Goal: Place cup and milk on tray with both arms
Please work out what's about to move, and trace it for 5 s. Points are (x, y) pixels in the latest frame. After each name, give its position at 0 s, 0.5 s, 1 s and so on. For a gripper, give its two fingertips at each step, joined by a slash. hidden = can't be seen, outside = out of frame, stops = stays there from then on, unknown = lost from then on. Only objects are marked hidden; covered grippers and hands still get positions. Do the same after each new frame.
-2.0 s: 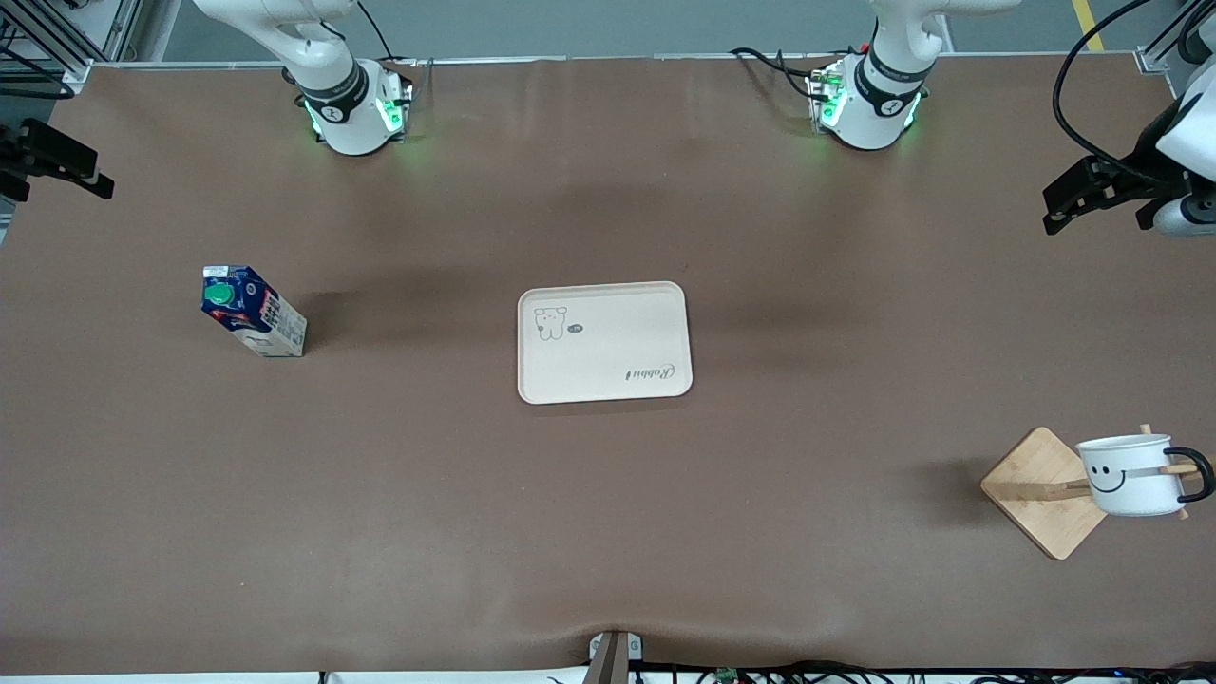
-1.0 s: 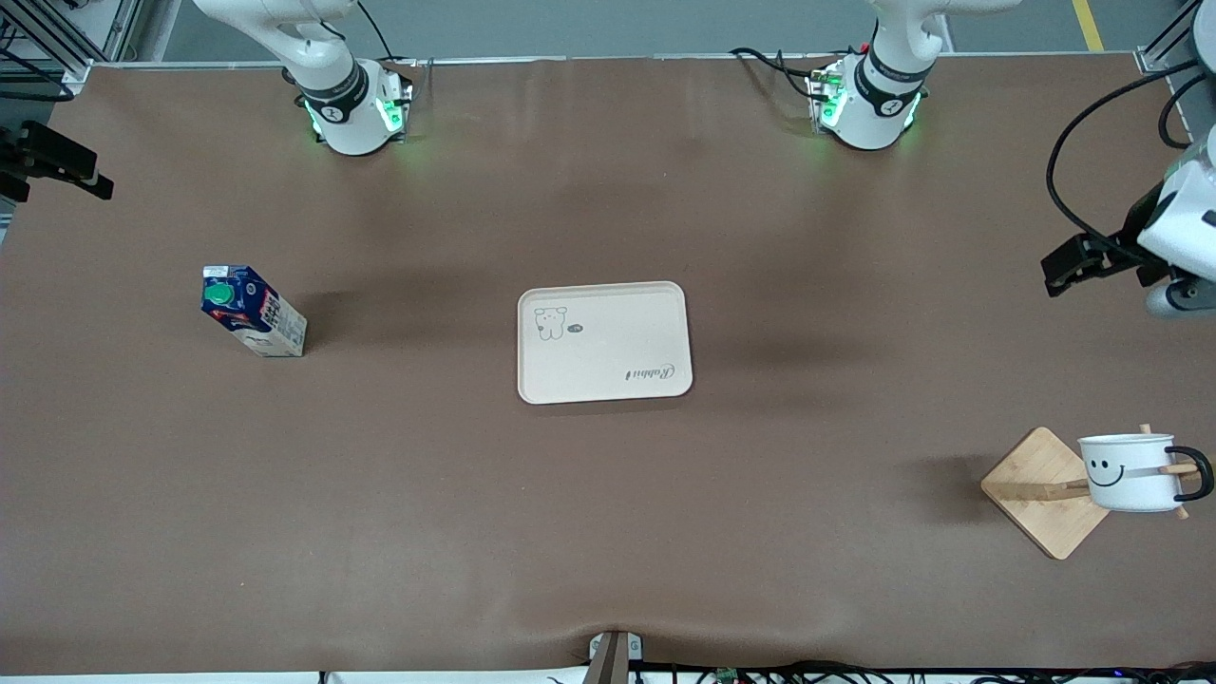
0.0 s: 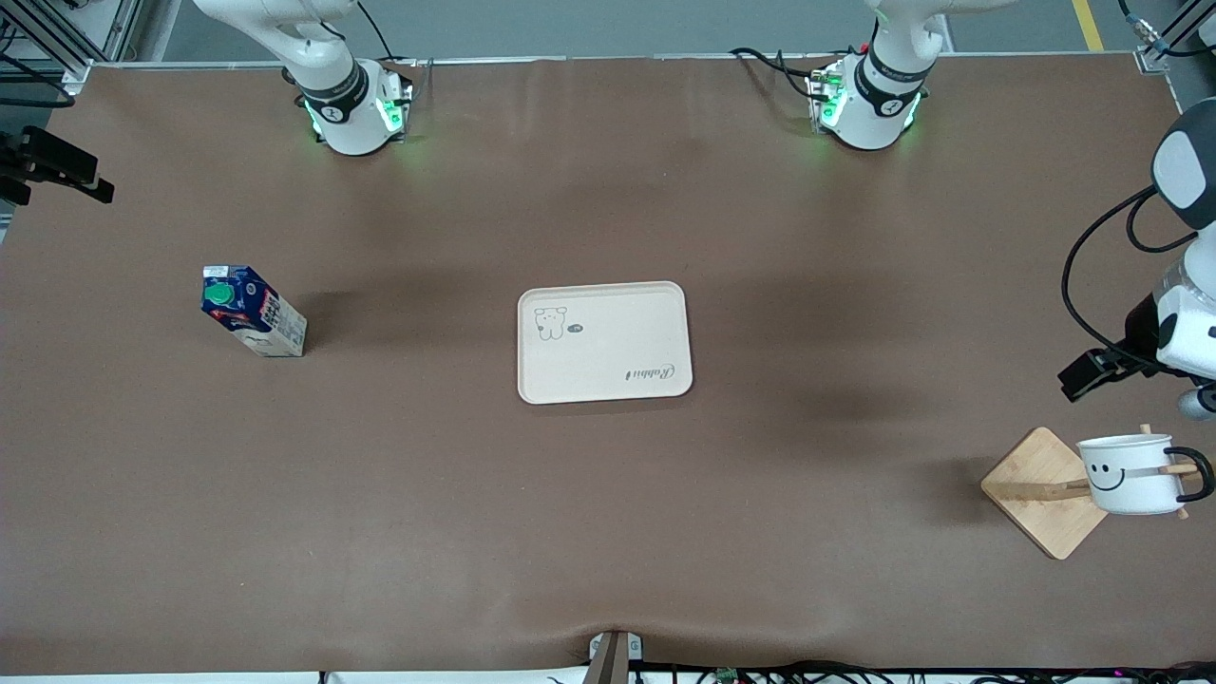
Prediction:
white smiley mug: (1138, 475) (1138, 475) (1138, 475) (1139, 477) (1139, 480) (1131, 488) (1123, 496) (1088, 494) (985, 466) (842, 413) (735, 367)
robot's left gripper: (1072, 394)/(1141, 371) (1088, 428)/(1155, 400) (1074, 457)/(1132, 427) (1065, 469)/(1123, 443) (1066, 477)/(1096, 465) (1085, 476)/(1092, 473) (1075, 481)/(1083, 479) (1040, 477)/(1049, 476) (954, 441)/(962, 440) (804, 382)/(811, 381) (689, 339)/(695, 339)
robot's right gripper: (31, 197)/(109, 195) (32, 198)/(109, 196) (32, 200)/(110, 198) (34, 215)/(111, 213) (36, 220)/(113, 219) (41, 227)/(117, 226) (47, 232)/(122, 231) (82, 253)/(152, 253) (131, 293)/(193, 296) (142, 285)/(203, 287) (159, 283)/(217, 285)

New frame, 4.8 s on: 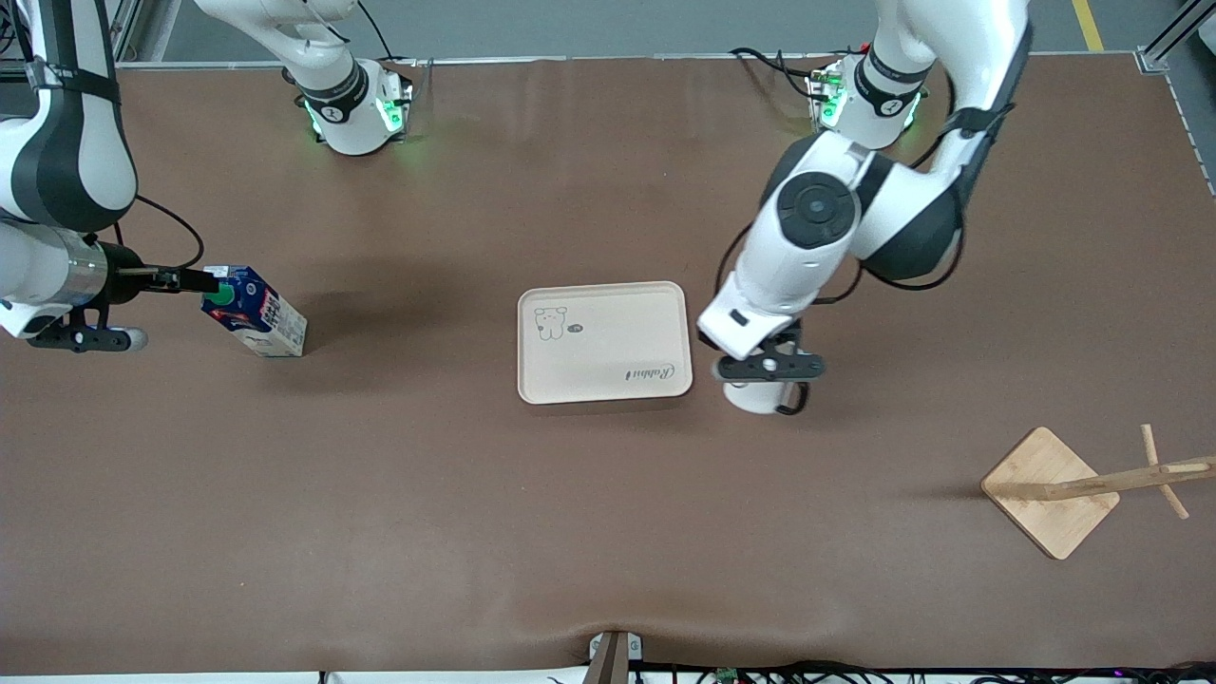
white smiley mug: (764, 380) (696, 349) (664, 328) (659, 314) (656, 305) stops
blue and white milk carton: (255, 312) (255, 312) (255, 312) (255, 312) (239, 306) (214, 295) (249, 294) (346, 295) (464, 312) (519, 310) (553, 309)
robot's left gripper: (733, 352)/(739, 352) (650, 325)/(656, 325) (642, 303)/(647, 303) (645, 287)/(650, 288) (644, 268)/(648, 268) (625, 272)/(649, 276) (650, 314)/(707, 320) (829, 364)/(899, 360) (988, 364)/(1072, 353) (1091, 328)/(1184, 313) (1107, 306)/(1200, 289)
robot's right gripper: (154, 283)/(212, 285) (172, 283)/(228, 286) (189, 287)/(243, 289) (208, 287)/(258, 289) (197, 277)/(239, 279) (169, 273)/(210, 275) (182, 266)/(223, 265) (308, 267)/(352, 267) (436, 284)/(477, 287) (504, 293)/(544, 294) (531, 287)/(569, 289)

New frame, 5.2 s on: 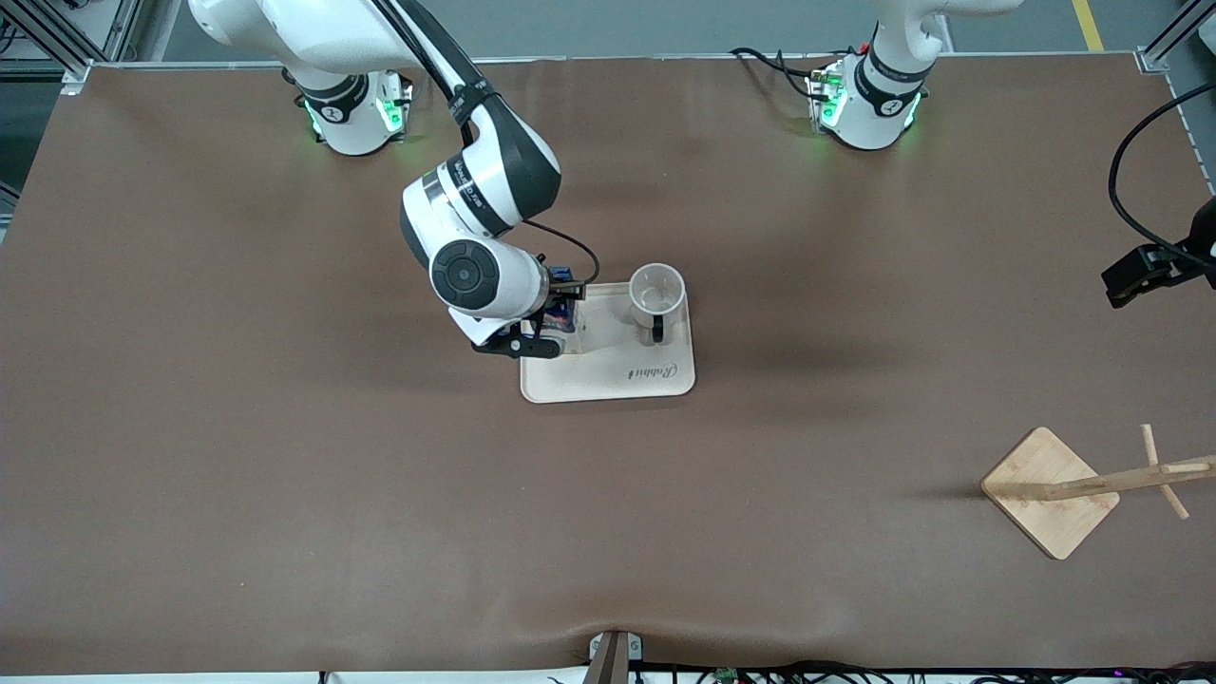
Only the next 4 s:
robot's left gripper: (1116, 300)/(1208, 283) (1112, 297)/(1203, 280) (1110, 297)/(1201, 280) (1102, 299)/(1190, 284) (1077, 295)/(1163, 282) (1039, 279)/(1121, 272) (1027, 248)/(1109, 244) (1029, 245)/(1112, 242) unknown
robot's right gripper: (530, 289)/(570, 292) (516, 291)/(572, 294) (391, 294)/(454, 307) (232, 291)/(298, 314) (191, 250)/(259, 271) (104, 227)/(179, 236) (50, 200)/(130, 208) (46, 202)/(129, 203) unknown

